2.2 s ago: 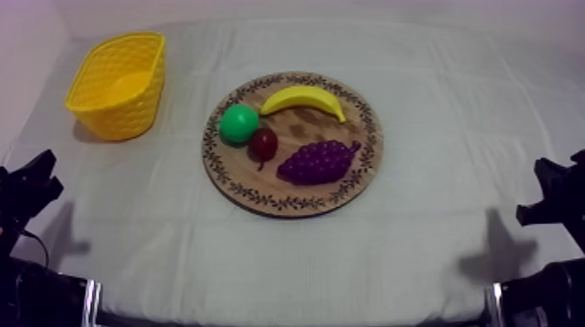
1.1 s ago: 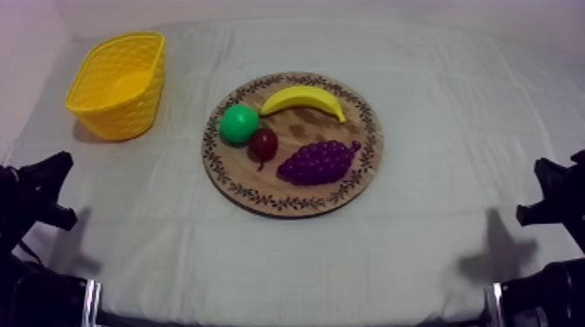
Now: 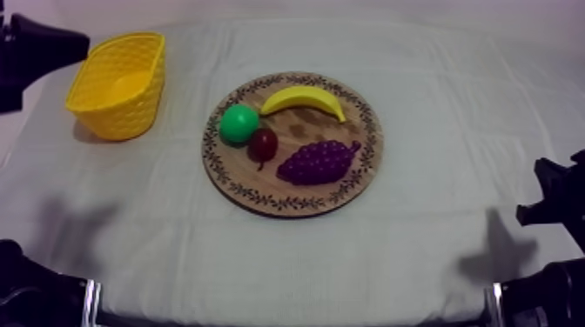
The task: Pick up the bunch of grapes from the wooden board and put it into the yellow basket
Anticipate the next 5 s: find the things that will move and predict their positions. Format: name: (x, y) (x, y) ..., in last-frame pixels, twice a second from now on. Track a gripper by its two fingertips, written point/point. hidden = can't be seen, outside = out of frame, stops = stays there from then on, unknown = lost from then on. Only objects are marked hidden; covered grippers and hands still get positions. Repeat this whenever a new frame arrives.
robot's left gripper: (82, 56)/(82, 56) (160, 14)/(160, 14) (254, 58)/(254, 58) (309, 98)/(309, 98) (325, 114)/(327, 121) (316, 100)/(325, 137) (309, 101)/(322, 157) (306, 120)/(318, 181) (311, 125)/(324, 182) (310, 127)/(322, 178) (306, 135)/(320, 177)

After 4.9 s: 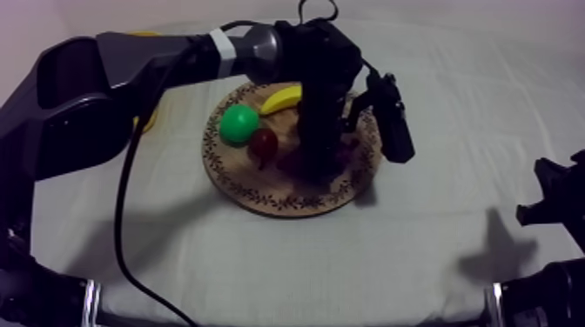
purple bunch of grapes: (316, 160) (317, 148) (320, 131) (311, 92) (255, 40) (192, 14) (122, 5) (89, 12) (97, 34) (112, 57) (127, 79)
robot's left gripper: (306, 133)/(320, 179) (307, 136)/(320, 171) (312, 113)/(327, 153) (306, 71)/(325, 118) (254, 25)/(281, 61) outside/(199, 15) (105, 1)/(136, 10) (78, 13)/(109, 16) (86, 40)/(117, 42) (98, 63)/(128, 65) (95, 70)/(137, 71)

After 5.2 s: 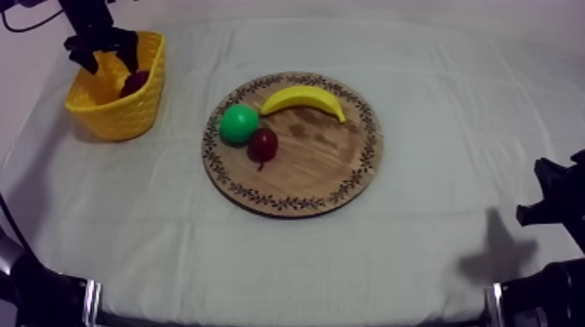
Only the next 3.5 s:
robot's left gripper: (93, 72)/(138, 73) (89, 64)/(135, 63) (84, 52)/(122, 50) (71, 50)/(93, 50) (61, 54)/(67, 54) (53, 87)/(53, 87) (60, 147)/(60, 147) (67, 173)/(67, 173)

